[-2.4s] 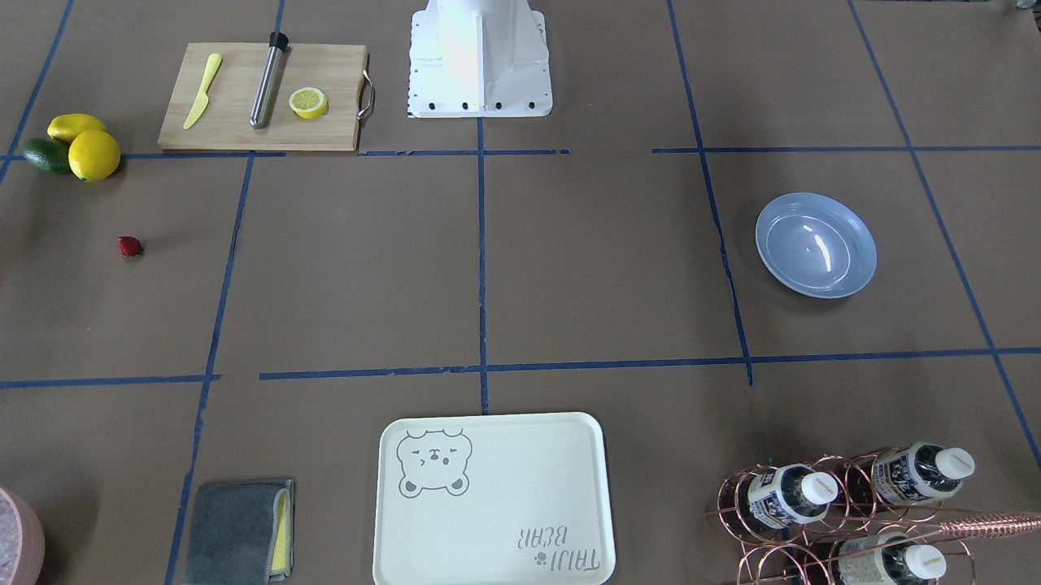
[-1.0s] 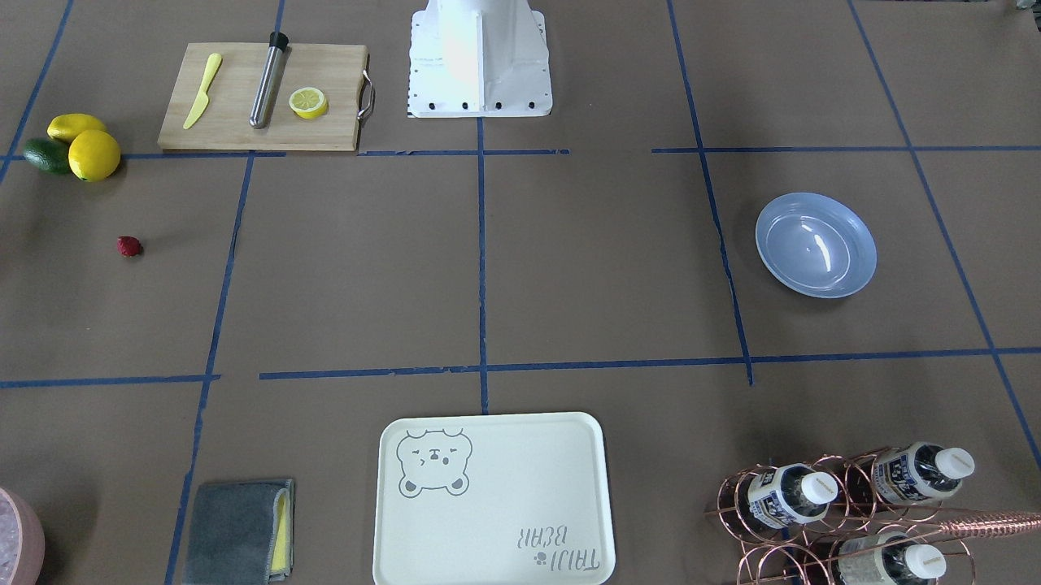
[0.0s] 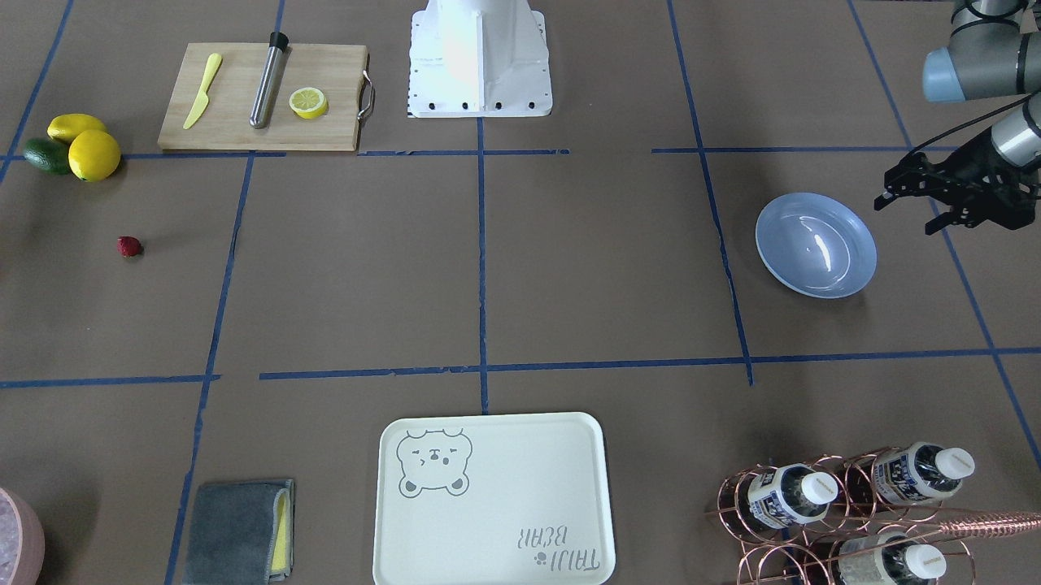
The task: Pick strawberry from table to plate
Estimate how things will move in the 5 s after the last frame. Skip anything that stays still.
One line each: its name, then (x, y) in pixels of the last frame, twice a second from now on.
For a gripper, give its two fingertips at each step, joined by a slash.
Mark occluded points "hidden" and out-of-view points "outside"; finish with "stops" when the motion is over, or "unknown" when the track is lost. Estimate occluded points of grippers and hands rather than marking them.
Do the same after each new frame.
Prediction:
blue plate: (815, 245) (815, 245) (813, 245) (806, 244) (792, 238) (765, 220) (737, 201) (622, 217) (558, 231) (502, 244) (476, 249)
robot's left gripper: (928, 229)/(881, 205) (889, 244)/(843, 226) (876, 249)/(834, 232) (860, 248)/(829, 235) (839, 241)/(828, 237) (828, 236)/(826, 236) (794, 218)/(793, 217) (689, 226)/(687, 225) (570, 233)/(567, 233) (542, 241)/(540, 241) (533, 240)/(531, 240)

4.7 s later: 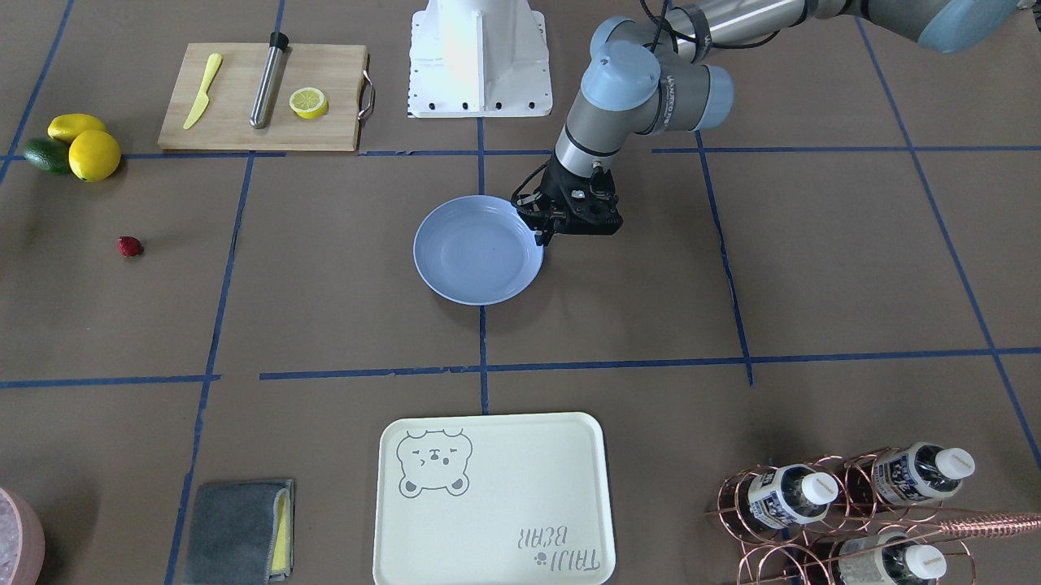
red strawberry: (130, 247) (130, 247) (130, 247) (130, 247) (130, 247) (130, 247) (130, 247) (131, 246) (133, 244) (134, 241) (184, 237)
robot's left gripper: (537, 244)/(535, 244) (533, 239)/(531, 239) (555, 235)/(526, 234) (562, 219)/(522, 215) (574, 210)/(532, 203) (576, 208)/(534, 201) (577, 209)/(534, 202) (577, 209)/(535, 203) (579, 209)/(535, 203) (580, 208)/(536, 201) (619, 211)/(575, 203)
robot's right gripper: outside outside outside outside (10, 200)/outside (96, 217)/(42, 218) (156, 228)/(104, 227) (157, 244)/(107, 242) (143, 252)/(119, 250) (146, 249)/(127, 248) (184, 241)/(166, 240)

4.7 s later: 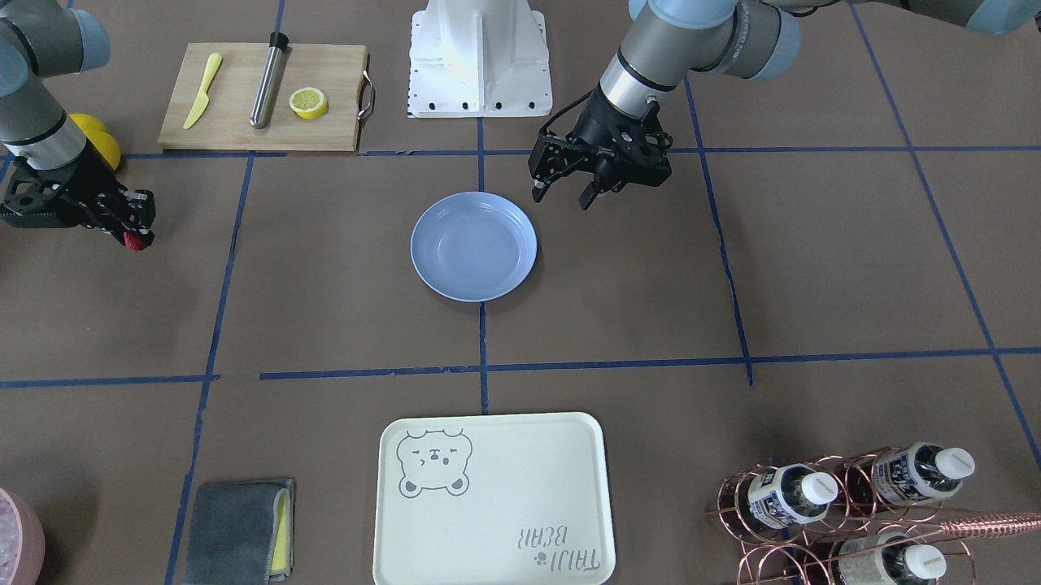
red strawberry: (135, 240) (220, 235) (306, 229) (375, 235) (439, 245) (475, 251) stops
robot's left gripper: (585, 206)/(541, 198) (660, 219)/(614, 207) (789, 228)/(740, 211) (905, 228)/(849, 205) (927, 230)/(867, 205) (929, 230)/(867, 204) (929, 230)/(867, 205) (930, 230)/(867, 205) (930, 230)/(868, 205) (947, 237)/(881, 210) (1029, 250)/(955, 223)
robot's right gripper: (155, 242)/(136, 242) (231, 245)/(214, 244) (372, 230)/(355, 228) (468, 235)/(449, 231) (492, 261)/(474, 256) (491, 267)/(472, 262) (490, 267)/(472, 261) (492, 267)/(469, 259) (504, 262)/(455, 248) (427, 216)/(372, 203) (258, 192)/(197, 185)

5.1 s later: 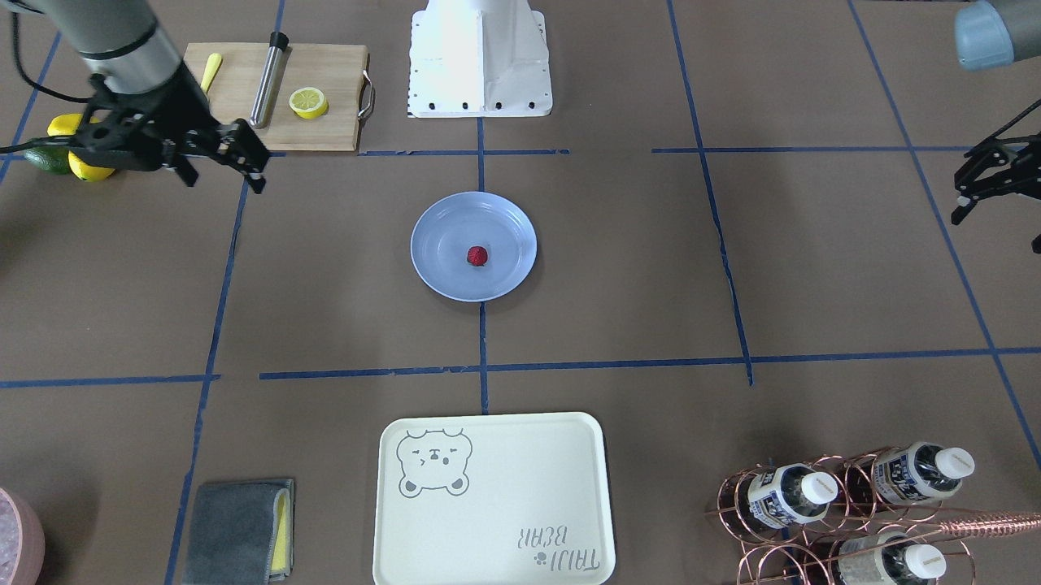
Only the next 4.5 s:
robot's left gripper: outside/(978, 224) outside outside outside outside outside outside outside stops
robot's right gripper: (203, 190)/(139, 185) outside outside outside outside outside outside outside outside outside

